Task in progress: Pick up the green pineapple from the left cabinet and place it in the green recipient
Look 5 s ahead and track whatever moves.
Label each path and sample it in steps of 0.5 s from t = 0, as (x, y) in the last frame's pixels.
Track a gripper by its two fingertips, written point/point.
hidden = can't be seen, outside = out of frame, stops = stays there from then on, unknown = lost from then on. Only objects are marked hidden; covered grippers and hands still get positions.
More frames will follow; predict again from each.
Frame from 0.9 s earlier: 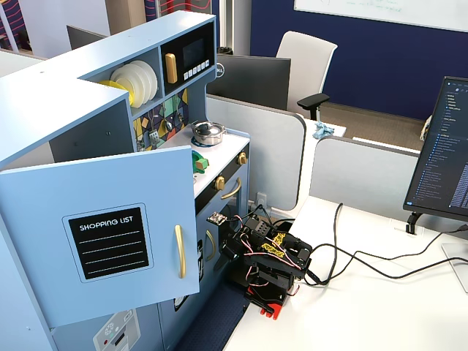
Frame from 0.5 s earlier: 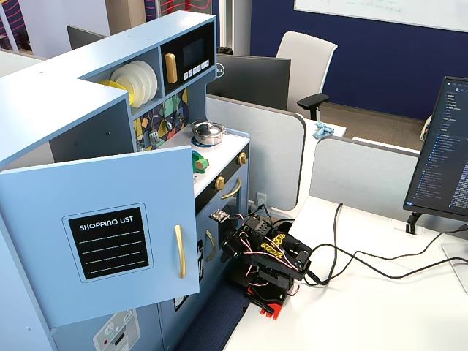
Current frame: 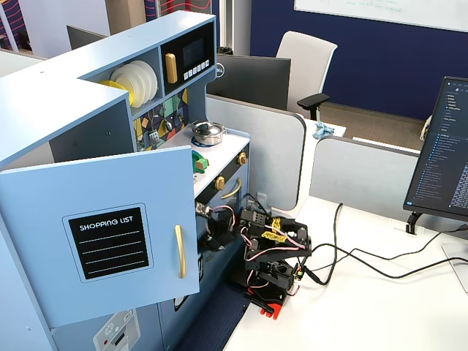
black robot gripper: (188, 258)/(189, 255) (174, 242)/(175, 238) (165, 248)/(165, 238) (155, 254)/(156, 239) (147, 259)/(147, 240) (137, 257)/(137, 242) (133, 254)/(134, 244) (156, 246)/(158, 237) (172, 191)/(175, 183) (168, 162)/(173, 155) (155, 157)/(161, 150)

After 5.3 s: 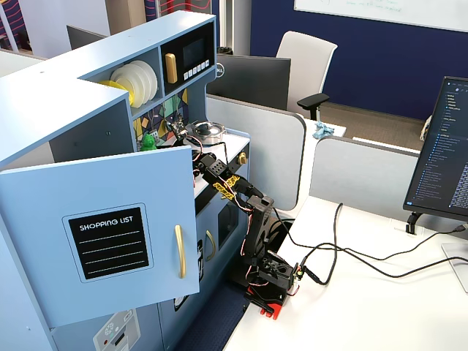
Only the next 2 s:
black robot gripper: (147, 154)/(154, 148) (167, 185)/(173, 177) (186, 216)/(192, 206) (215, 271)/(217, 269) (214, 271)/(216, 268)

